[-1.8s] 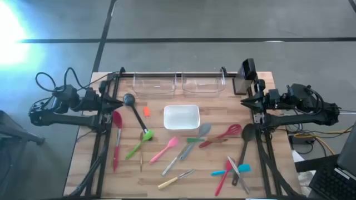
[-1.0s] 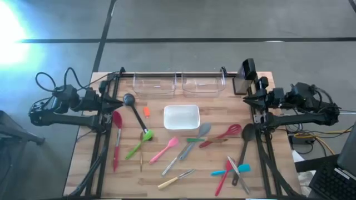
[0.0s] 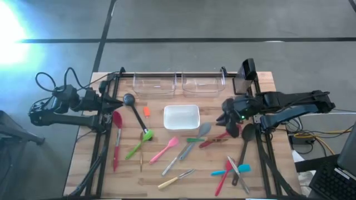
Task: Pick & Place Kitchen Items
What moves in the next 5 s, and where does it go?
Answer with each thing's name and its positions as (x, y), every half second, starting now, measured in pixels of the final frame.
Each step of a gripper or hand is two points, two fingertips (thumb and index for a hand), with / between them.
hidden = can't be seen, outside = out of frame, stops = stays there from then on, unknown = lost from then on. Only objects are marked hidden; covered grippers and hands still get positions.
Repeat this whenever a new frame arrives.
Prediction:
green spatula with wooden handle: (206, 140) (206, 140) (206, 140) (206, 140) (206, 140) (206, 140) (207, 137) (205, 136) (205, 118) (206, 88) (206, 78)
robot's right gripper: (216, 125)/(217, 122) (210, 143)/(211, 136) (203, 140)/(205, 135) (202, 141)/(205, 136) (202, 141)/(205, 136) (203, 141)/(206, 136) (204, 139)/(205, 137) (202, 139)/(203, 139) (199, 127)/(200, 126) (203, 84)/(203, 84) (202, 77)/(202, 76)

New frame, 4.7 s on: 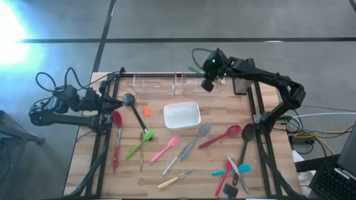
green spatula with wooden handle: (207, 76) (205, 80) (204, 83) (202, 85) (201, 88) stops
robot's right gripper: (203, 76)/(203, 75) (201, 80)/(201, 79) (199, 85)/(199, 84) (199, 85)/(199, 84) (199, 84)/(200, 82) (205, 80)/(206, 78) (216, 103)/(216, 102) (224, 126)/(224, 124) (225, 132)/(225, 128) (222, 136)/(222, 130) (224, 138)/(223, 134)

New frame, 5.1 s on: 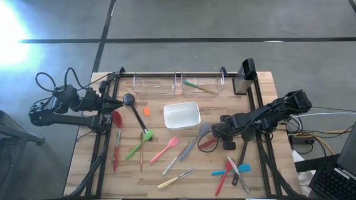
red slotted spoon: (222, 136) (216, 133) (210, 130) (203, 128) (197, 128) (192, 122) (191, 114) (192, 111) (193, 110) (194, 109) (189, 104)
knife with patterned handle: (175, 160) (173, 157) (172, 154) stops
robot's left gripper: (133, 105)/(132, 107) (133, 105)/(132, 107) (133, 105)/(132, 107) (133, 105)/(133, 107) (146, 101)/(147, 105) (160, 101)/(161, 108) (168, 109)/(169, 116) (172, 114)/(172, 120) (174, 117)/(174, 121) (173, 118)/(173, 120) (169, 107)/(169, 110)
robot's right gripper: (224, 138)/(223, 134) (225, 135)/(224, 134) (216, 132)/(216, 131) (208, 128)/(207, 127) (204, 127)/(203, 126) (197, 119)/(197, 118) (196, 114)/(196, 113) (196, 109)/(196, 108) (196, 109)/(196, 108) (196, 110)/(196, 108) (200, 116)/(200, 105)

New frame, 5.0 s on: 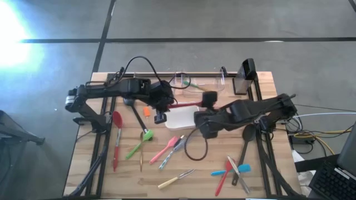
red slotted spoon: (189, 104) (167, 77) (150, 76) (153, 81) (156, 81) stops
robot's left gripper: (169, 107)/(169, 110) (149, 86)/(150, 88) (134, 85)/(135, 87) (136, 86)/(137, 88) (141, 85)/(142, 86) (136, 82)/(139, 89) (132, 81)/(137, 88) (142, 94)/(146, 103) (148, 116)/(151, 127) (138, 120)/(143, 129) (129, 126)/(135, 134)
robot's right gripper: (200, 116)/(200, 105) (215, 117)/(217, 107) (214, 112)/(216, 103) (214, 111)/(216, 102) (214, 112)/(216, 103) (215, 112)/(217, 103) (214, 112)/(217, 103) (213, 112)/(216, 103) (214, 114)/(216, 105) stops

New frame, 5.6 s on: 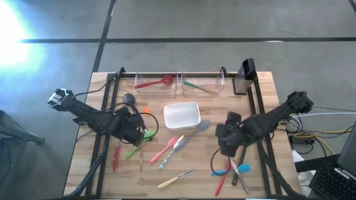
robot's left gripper: (135, 119)/(140, 128) (137, 120)/(142, 129) (141, 113)/(147, 121) (140, 106)/(147, 112) (144, 114)/(150, 120) (146, 112)/(152, 119) (151, 118)/(156, 125) (161, 139)/(165, 147) (169, 150)/(173, 158) (165, 154)/(171, 162) (166, 154)/(171, 161)
robot's right gripper: (221, 139)/(223, 130) (210, 146)/(210, 137) (201, 139)/(201, 130) (201, 138)/(202, 129) (197, 140)/(197, 131) (186, 155)/(183, 147) (186, 156)/(184, 148) (197, 132)/(198, 125) (211, 122)/(213, 116) (218, 116)/(220, 110) (217, 116)/(219, 110)

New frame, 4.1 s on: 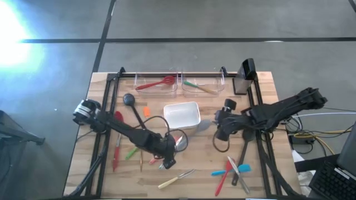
knife with patterned handle: (171, 152) (171, 152) (171, 152) (171, 152) (172, 154) (173, 152) (174, 139) (178, 112) (186, 85) (193, 76) (200, 78)
human hand: outside outside outside outside outside outside outside outside outside (175, 198)/(160, 198) (184, 194)/(175, 196)
robot's left gripper: (168, 151)/(173, 159) (165, 154)/(171, 162) (165, 155)/(171, 162) (166, 156)/(169, 161) (167, 157)/(168, 157) (171, 152)/(171, 153) (175, 143)/(175, 143) (177, 113)/(178, 114) (180, 85)/(180, 86) (186, 73)/(186, 74) (194, 74)/(194, 75)
robot's right gripper: (213, 120)/(215, 114) (218, 115)/(220, 110) (217, 115)/(219, 110) (218, 114)/(219, 110) (218, 114)/(219, 111) (218, 114)/(219, 111) (218, 114)/(219, 111) (217, 114)/(218, 111) (217, 114)/(218, 111) (220, 112)/(221, 111) (221, 112)/(221, 110)

